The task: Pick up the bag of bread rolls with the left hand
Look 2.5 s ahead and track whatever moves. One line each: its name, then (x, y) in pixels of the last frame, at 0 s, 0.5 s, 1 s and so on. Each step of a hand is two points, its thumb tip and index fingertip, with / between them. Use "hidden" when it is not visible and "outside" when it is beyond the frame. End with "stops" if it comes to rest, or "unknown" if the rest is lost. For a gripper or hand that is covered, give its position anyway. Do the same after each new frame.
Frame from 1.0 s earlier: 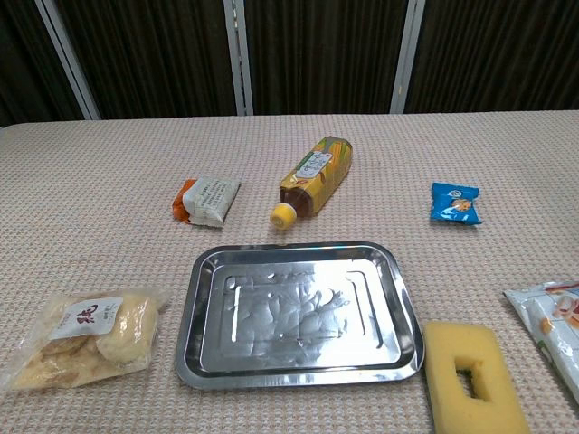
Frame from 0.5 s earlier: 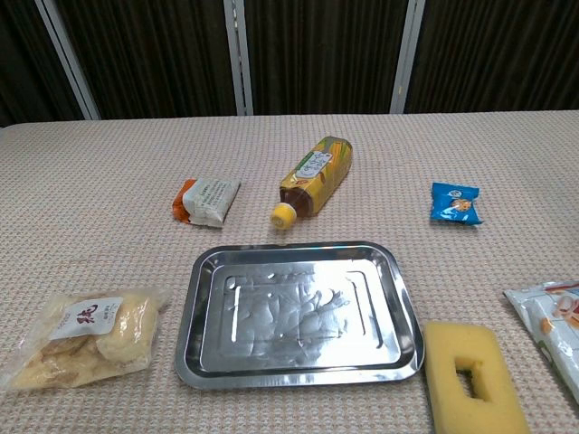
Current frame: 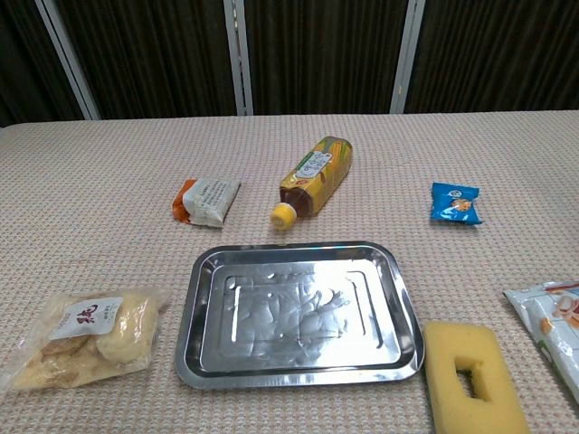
clear bag of bread rolls: (88, 339) (88, 339) (88, 339) (94, 331) (114, 274) (204, 250)
left robot hand: outside (16, 373)/(100, 247) (59, 374)/(132, 266) (109, 347)/(154, 276) (141, 274)/(166, 221) (224, 257)/(251, 197)

